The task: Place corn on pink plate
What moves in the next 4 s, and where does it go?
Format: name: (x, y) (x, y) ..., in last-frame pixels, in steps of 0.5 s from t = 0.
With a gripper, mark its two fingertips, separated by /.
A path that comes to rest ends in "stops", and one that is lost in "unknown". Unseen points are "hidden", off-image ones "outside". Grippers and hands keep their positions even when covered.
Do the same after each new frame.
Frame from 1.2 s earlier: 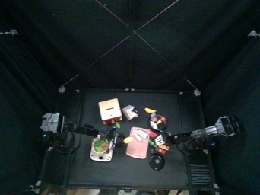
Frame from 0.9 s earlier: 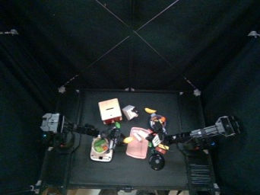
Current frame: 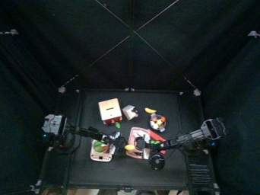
yellow toy corn: (130, 147) (131, 148) (132, 145) hidden hidden (140, 153) (139, 151) (138, 147) (136, 144)
left gripper: (126, 150)/(128, 145) (128, 151)/(129, 145) (129, 149)/(130, 142) (127, 145)/(128, 136) (125, 142)/(125, 131) (125, 142)/(125, 131) (124, 141)/(125, 130) (124, 140)/(124, 129) (123, 138)/(123, 128)
right gripper: (132, 153)/(134, 143) (131, 153)/(132, 143) (131, 150)/(132, 142) (135, 155)/(134, 148) (139, 160)/(136, 153) (140, 161)/(138, 154) (139, 159)/(137, 151) (135, 154)/(135, 147) (132, 150)/(132, 143)

